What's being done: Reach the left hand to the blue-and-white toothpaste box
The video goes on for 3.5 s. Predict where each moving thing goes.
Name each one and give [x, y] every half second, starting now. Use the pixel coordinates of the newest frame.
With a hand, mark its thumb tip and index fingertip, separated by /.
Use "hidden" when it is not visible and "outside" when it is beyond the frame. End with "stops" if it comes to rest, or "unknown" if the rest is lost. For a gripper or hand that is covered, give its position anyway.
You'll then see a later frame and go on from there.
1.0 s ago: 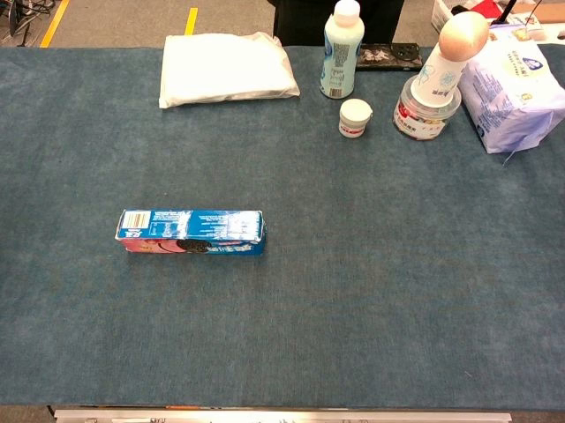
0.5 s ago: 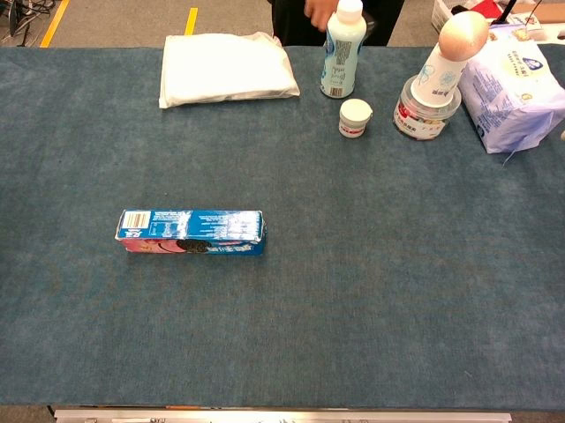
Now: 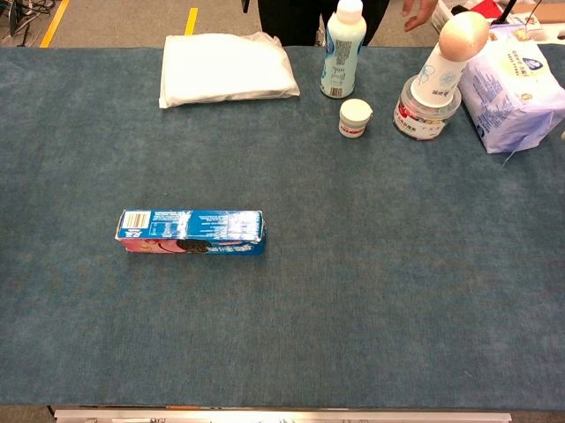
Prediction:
black smartphone: [245, 3] [235, 8] [249, 7] stops
left robot hand: outside [11, 236]/[21, 200] [44, 228]/[65, 204] [90, 237]/[115, 219] [108, 246]/[134, 228] [112, 252]/[140, 231] stops
human hand on the left: outside [235, 3]/[230, 7] [247, 2]/[242, 6] outside outside outside outside outside
human hand on the right: [405, 13]/[406, 28] [382, 3]/[383, 9] outside outside outside outside outside outside

